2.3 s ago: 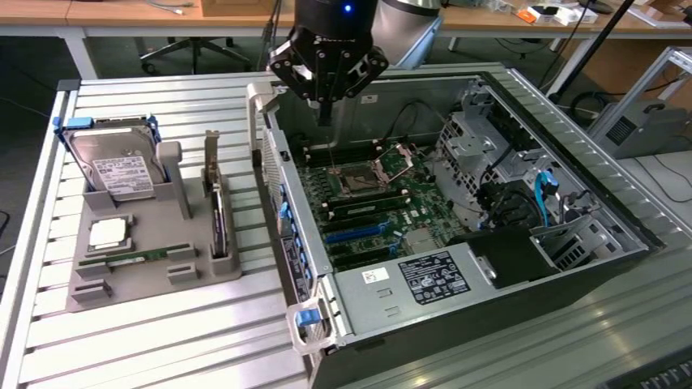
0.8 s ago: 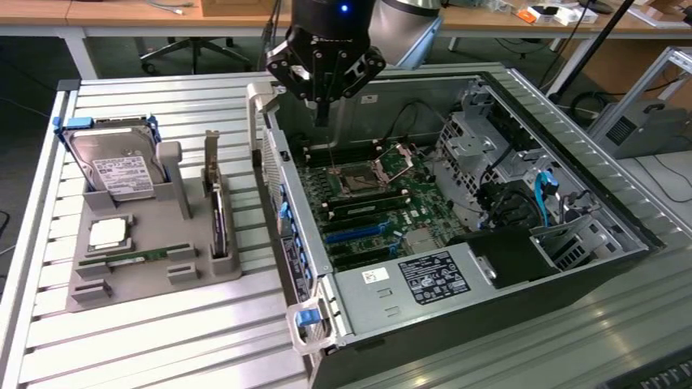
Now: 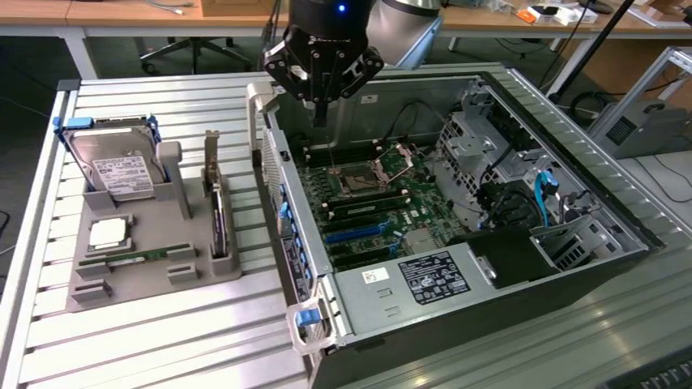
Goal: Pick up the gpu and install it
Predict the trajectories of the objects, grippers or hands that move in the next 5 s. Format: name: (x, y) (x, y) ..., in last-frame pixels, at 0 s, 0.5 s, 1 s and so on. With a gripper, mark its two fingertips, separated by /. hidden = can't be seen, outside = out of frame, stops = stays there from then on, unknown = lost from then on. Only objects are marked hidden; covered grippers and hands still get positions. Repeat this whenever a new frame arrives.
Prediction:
gripper: (317, 119)/(317, 119) (316, 119)/(316, 119) (315, 119)/(315, 119) (314, 120)/(314, 120) (313, 120)/(313, 120) (312, 120)/(311, 120) (310, 120)/(309, 120) (307, 120)/(307, 120) stops

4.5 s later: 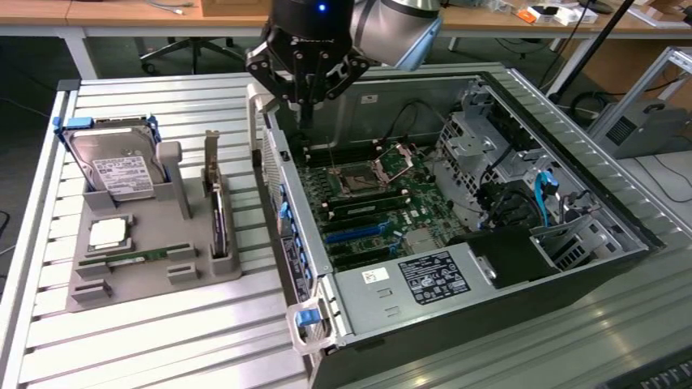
gripper: (304, 121)/(303, 121) (303, 121)/(302, 121) (301, 121)/(301, 121) (300, 121)/(299, 122) (298, 122)/(298, 122) (297, 122)/(297, 122) (295, 122)/(295, 122) (294, 122)/(293, 122) stops

